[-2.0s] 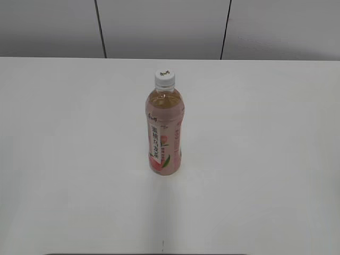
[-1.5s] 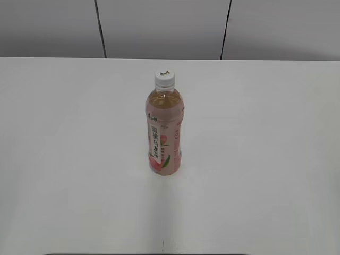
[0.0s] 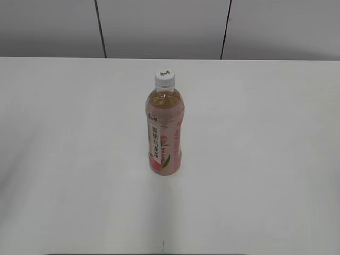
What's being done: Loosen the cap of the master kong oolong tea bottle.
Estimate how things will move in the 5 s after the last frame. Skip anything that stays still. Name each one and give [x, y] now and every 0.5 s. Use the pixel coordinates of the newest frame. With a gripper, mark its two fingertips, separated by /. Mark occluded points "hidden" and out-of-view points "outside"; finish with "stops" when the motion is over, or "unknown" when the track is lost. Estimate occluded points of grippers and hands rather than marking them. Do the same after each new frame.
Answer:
robot's left gripper: outside [40, 110]/[62, 118] [108, 142]/[125, 159] [143, 119]/[157, 139] [160, 113]/[174, 133] [163, 108]/[176, 124] [166, 112]/[177, 126] [170, 116]/[179, 131] [168, 116]/[177, 131] [166, 116]/[175, 131] [164, 114]/[173, 130]
robot's right gripper: outside outside outside outside outside outside outside outside outside outside [318, 89]/[336, 93]

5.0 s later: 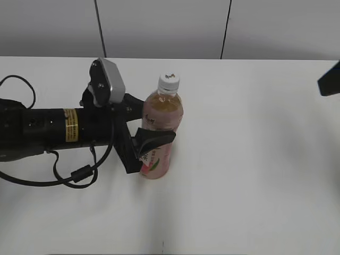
white bottle cap: [169, 81] [173, 84] [177, 87] [179, 89] [179, 88] [178, 88] [178, 88] [179, 89] [178, 88] [171, 82] [174, 84]
robot's left gripper: [164, 114]/[173, 130] [159, 114]/[168, 132] [164, 119]/[173, 137] [164, 118]/[172, 137] [164, 118]/[172, 136] [164, 118]/[172, 136] [164, 118]/[172, 136] [163, 118]/[172, 136] [164, 119]/[173, 137] [161, 115]/[171, 132] [161, 115]/[170, 132]
robot's right gripper: [318, 89]/[336, 93] [206, 76]/[226, 80] [181, 78]/[202, 84] [170, 77]/[196, 87] [165, 76]/[192, 87] [166, 83]/[190, 93] [167, 84]/[188, 92] [170, 86]/[186, 91] [176, 91]/[186, 87] [173, 85]/[173, 73] [181, 89]/[168, 75]

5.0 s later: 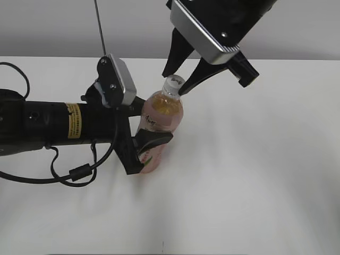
robot's right gripper: [181, 89]/[168, 75] [185, 86]/[169, 79] [186, 83]/[171, 78] [199, 84]/[177, 74] [188, 60]/[171, 23] [163, 31]/[196, 42] [162, 67]/[197, 89] [157, 73]/[185, 90] [166, 79]/[187, 91] [168, 82]/[185, 90] [172, 88]/[180, 82]

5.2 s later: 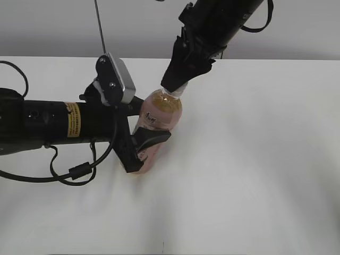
pink oolong tea bottle: [156, 128] [156, 125] [162, 119] [167, 117] [172, 121] [173, 129] [171, 131] stops
white bottle cap: [177, 85] [175, 76] [184, 57] [210, 50] [234, 61] [238, 90] [239, 120] [240, 145] stops
robot's left gripper: [159, 114]/[169, 131] [158, 113]/[168, 130] [164, 104]/[174, 120] [166, 106]/[176, 122] [177, 92]/[188, 108] [175, 114]/[185, 129] [172, 116]/[183, 131] [170, 117]/[181, 133] [169, 113]/[184, 133] [144, 113]/[160, 133] [133, 107]/[150, 126]
robot's right gripper: [171, 84]/[174, 74] [180, 86]/[170, 73] [187, 69]/[175, 54] [205, 64]/[197, 50] [231, 56]/[233, 46] [237, 125]/[244, 119] [235, 147]/[244, 143] [229, 149]/[246, 140] [225, 147]/[242, 139] [226, 133]/[244, 126] [230, 136]/[249, 129]

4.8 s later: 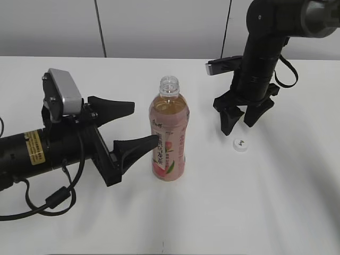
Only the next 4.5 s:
robot's left gripper: [137, 113]/[153, 133] [118, 109]/[137, 127] [79, 108]/[103, 121] [16, 92]/[46, 86] [4, 82]/[35, 76] outside outside stops
robot's right gripper: [228, 133]/[246, 126] [230, 134]/[250, 128] [231, 134]/[251, 128] [238, 123]/[260, 120] [286, 129]/[316, 125] outside outside stops

